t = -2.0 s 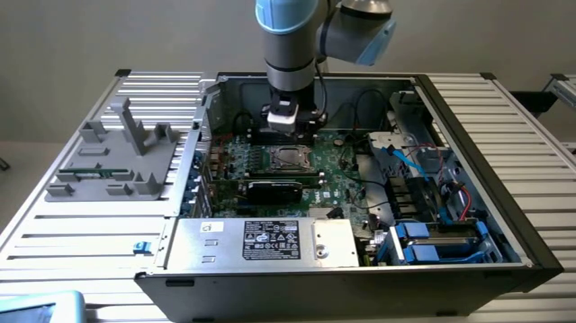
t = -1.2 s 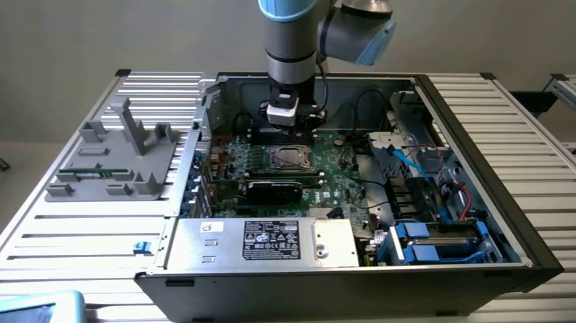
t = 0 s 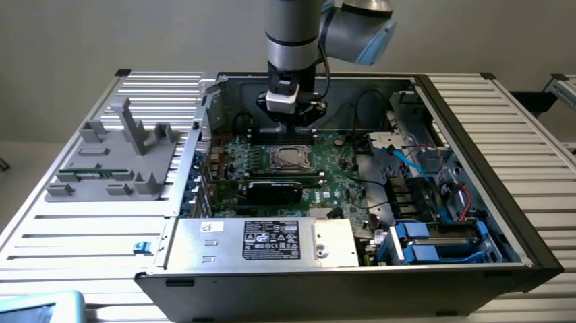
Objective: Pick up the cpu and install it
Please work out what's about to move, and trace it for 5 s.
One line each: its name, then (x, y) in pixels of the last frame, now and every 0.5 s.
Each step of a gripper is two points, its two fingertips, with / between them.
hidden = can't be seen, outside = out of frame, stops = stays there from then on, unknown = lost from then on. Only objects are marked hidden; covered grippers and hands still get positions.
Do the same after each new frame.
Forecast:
gripper: (291, 135)/(291, 135) (289, 134)/(290, 134) (289, 134)/(290, 134) (289, 134)/(290, 134) (289, 134)/(290, 134) (289, 135)/(290, 136) (289, 139)/(290, 139) (289, 143)/(290, 143) (288, 146)/(289, 146) (285, 146)/(286, 146) (283, 146)/(284, 146)

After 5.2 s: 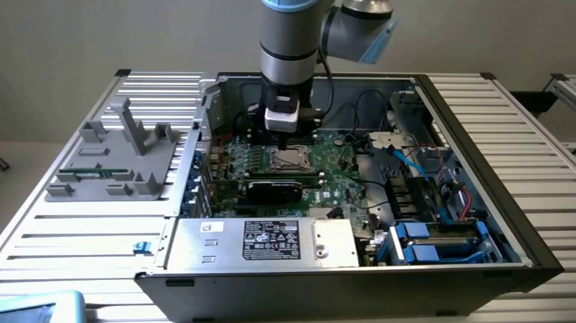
gripper: (282, 146)/(283, 146) (281, 146)/(282, 146) (280, 147)/(280, 147) (279, 150)/(280, 150) (279, 152)/(280, 152) (278, 154)/(279, 154) stops

